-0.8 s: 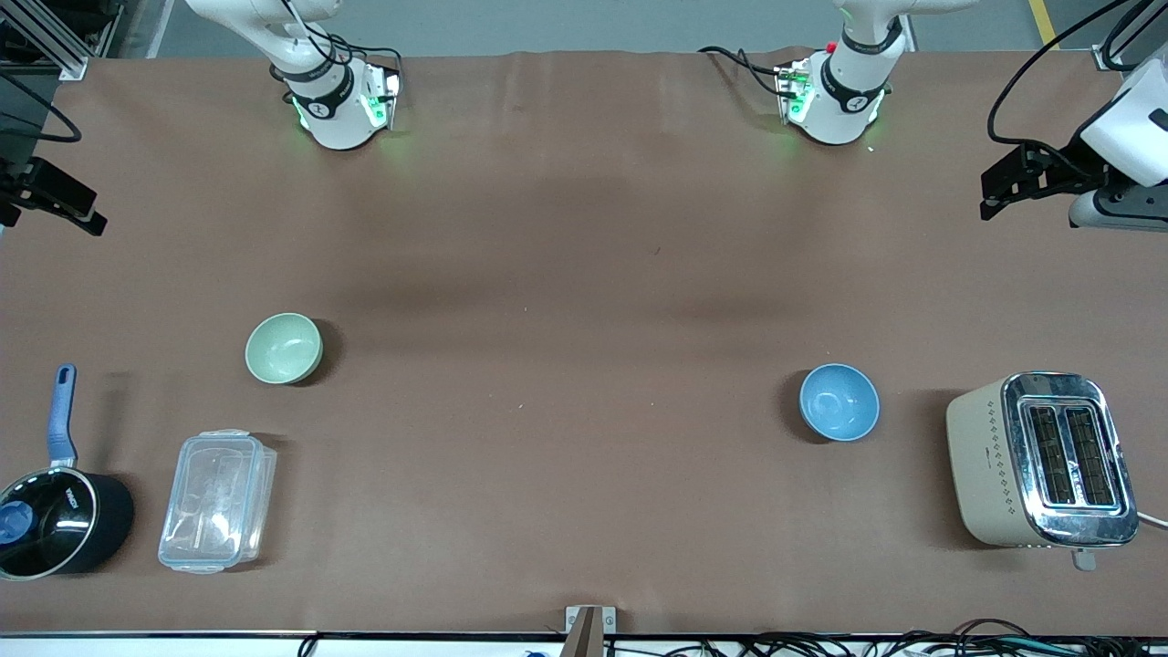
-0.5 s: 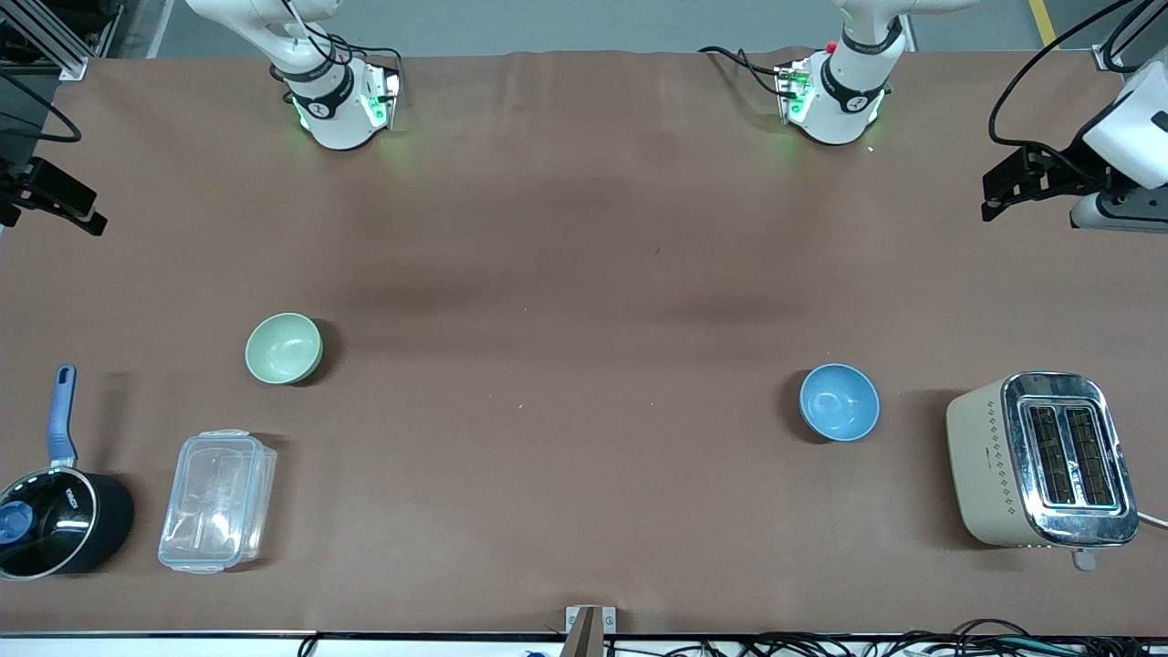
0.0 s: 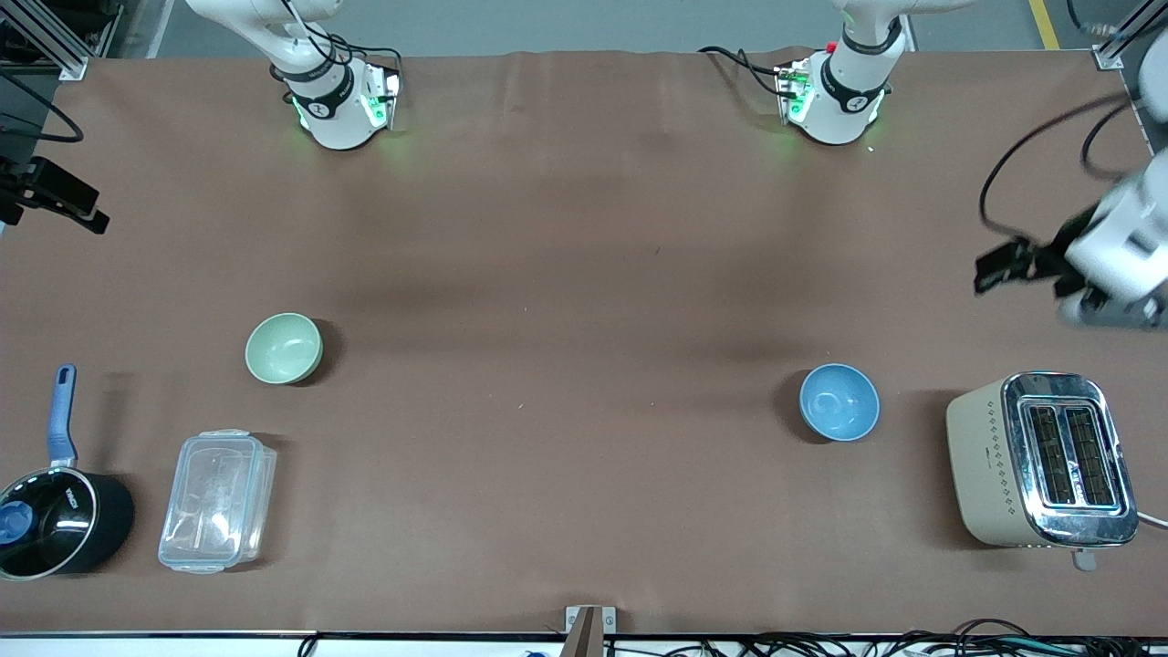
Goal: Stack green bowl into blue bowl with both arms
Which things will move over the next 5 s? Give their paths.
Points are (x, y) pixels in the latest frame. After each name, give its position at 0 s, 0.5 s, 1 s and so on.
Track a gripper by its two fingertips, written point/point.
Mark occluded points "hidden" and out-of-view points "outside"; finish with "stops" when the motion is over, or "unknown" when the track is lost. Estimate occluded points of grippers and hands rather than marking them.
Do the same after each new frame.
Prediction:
green bowl: (285, 349) (285, 349) (285, 349) (285, 349) (285, 349) (277, 348) (290, 347) (375, 346) (456, 336) (525, 331) (544, 326)
blue bowl: (840, 401) (840, 401) (840, 401) (840, 401) (828, 401) (752, 388) (626, 352) (557, 325) (557, 325) (557, 325) hidden
robot's left gripper: (981, 287)/(1054, 291) (921, 365)/(981, 369) (889, 398)/(941, 400) (865, 398)/(907, 400) (867, 398)/(872, 398) (790, 399)/(793, 399) (638, 340)/(641, 340) (585, 324)/(596, 324) (620, 367)/(671, 362) (827, 370)/(896, 360) (918, 316)/(997, 313)
robot's right gripper: (23, 219)/(103, 227) (106, 296)/(173, 301) (178, 338)/(231, 340) (217, 349)/(263, 353) (242, 353)/(270, 355) (254, 347)/(258, 347) (229, 347)/(232, 347) (343, 338)/(346, 339) (419, 325)/(422, 326) (499, 316)/(501, 317) (526, 307)/(529, 308)

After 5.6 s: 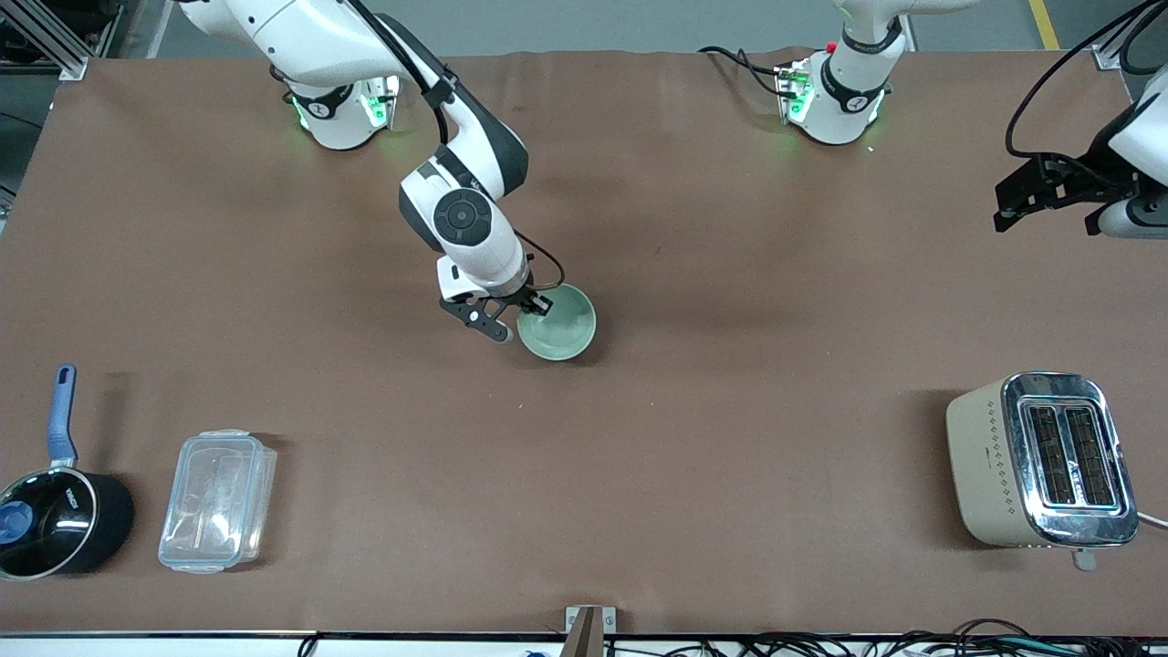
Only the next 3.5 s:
robot's right gripper: (527, 306)/(529, 307) (531, 300)/(533, 301) (526, 306)/(529, 307) (519, 300)/(538, 310) (396, 295)/(447, 317) (156, 251)/(226, 263) (11, 197)/(95, 203) (15, 202)/(98, 208)

